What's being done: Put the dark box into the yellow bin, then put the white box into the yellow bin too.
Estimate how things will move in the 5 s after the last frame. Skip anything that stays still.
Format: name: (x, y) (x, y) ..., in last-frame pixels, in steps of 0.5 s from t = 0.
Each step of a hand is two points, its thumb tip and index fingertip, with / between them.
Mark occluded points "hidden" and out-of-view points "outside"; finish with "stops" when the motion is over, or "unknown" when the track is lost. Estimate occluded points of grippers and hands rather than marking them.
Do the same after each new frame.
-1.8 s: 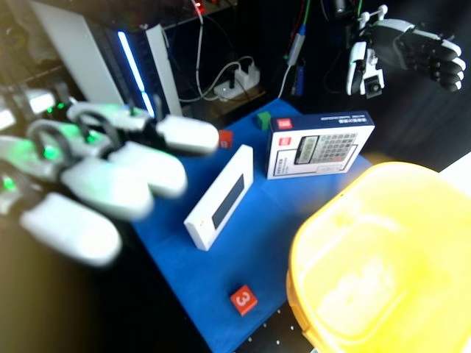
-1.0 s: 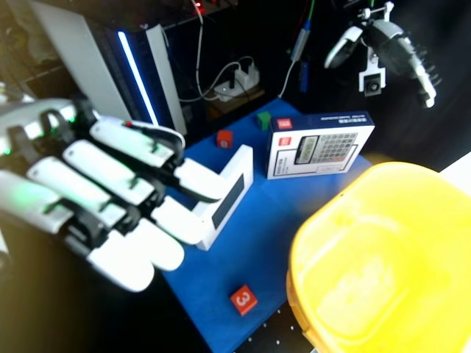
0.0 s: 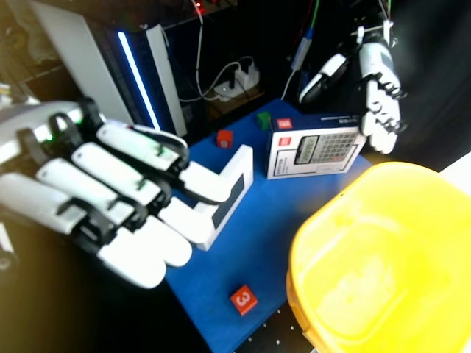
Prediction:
dark blue calculator box: (319, 145) (313, 144) (312, 140) (330, 120) (375, 88) (421, 91) (431, 118) (410, 136) (405, 147) (395, 223) (384, 290)
left robot hand: (186, 150)/(230, 194) (188, 150)/(230, 196) (189, 150)/(232, 198) (194, 150)/(239, 199) (200, 149)/(248, 198) (212, 147)/(265, 192) (229, 145)/(288, 177) (241, 142)/(301, 158) (245, 138)/(306, 150) (247, 135)/(308, 144) (238, 126)/(299, 138)
right robot hand: (300, 101)/(366, 134) (309, 108)/(335, 136) (314, 104)/(326, 130) (333, 75)/(348, 102) (378, 41)/(404, 56) (413, 39)/(452, 59) (417, 55)/(464, 89) (403, 70)/(457, 103) (400, 80)/(467, 108) (391, 89)/(470, 103) (385, 92)/(470, 91)

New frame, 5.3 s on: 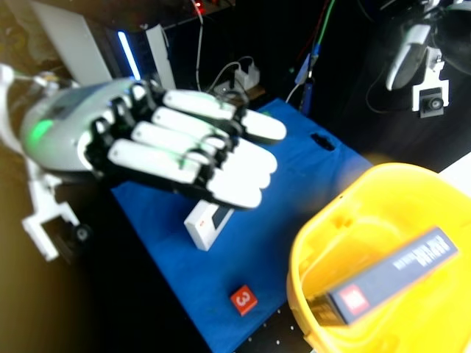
white box: (220, 197) (220, 197) (220, 197) (220, 197) (219, 197) (228, 189) (244, 176) (261, 165) (283, 161) (302, 162) (326, 174)
left robot hand: (224, 114)/(286, 132) (208, 120)/(267, 149) (205, 136)/(257, 178) (201, 170)/(254, 200) (203, 189)/(246, 213) (214, 182)/(247, 202) (228, 169)/(259, 181) (244, 156)/(275, 162) (264, 145)/(305, 150) (280, 138)/(322, 140) (306, 150)/(356, 158)
right robot hand: (389, 89)/(470, 85) (388, 93)/(470, 85) (391, 95)/(470, 85) (392, 94)/(470, 85) (400, 78)/(470, 73) (401, 73)/(470, 61) (396, 78)/(470, 51) (389, 84)/(470, 46) (377, 93)/(470, 56) (362, 85)/(470, 55) (342, 77)/(468, 47)

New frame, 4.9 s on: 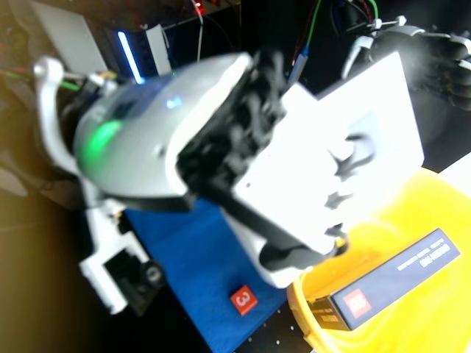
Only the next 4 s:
dark blue calculator box: (383, 283) (383, 283) (383, 283) (395, 294) (408, 309) stops
white box: (319, 169) (357, 195) hidden hidden (362, 285) (359, 283) stops
left robot hand: (298, 143)/(346, 152) (338, 177)/(398, 186) (343, 201)/(458, 193) (319, 200)/(469, 183) (272, 140)/(430, 110) (192, 113)/(265, 9) (174, 92)/(215, 0) (144, 42)/(181, 0) (96, 11)/(140, 0)
right robot hand: (344, 77)/(470, 48) (331, 78)/(457, 43) (325, 81)/(453, 41) (328, 77)/(461, 37) (346, 59)/(470, 11) (342, 28)/(464, 0) (344, 4)/(464, 0) outside outside

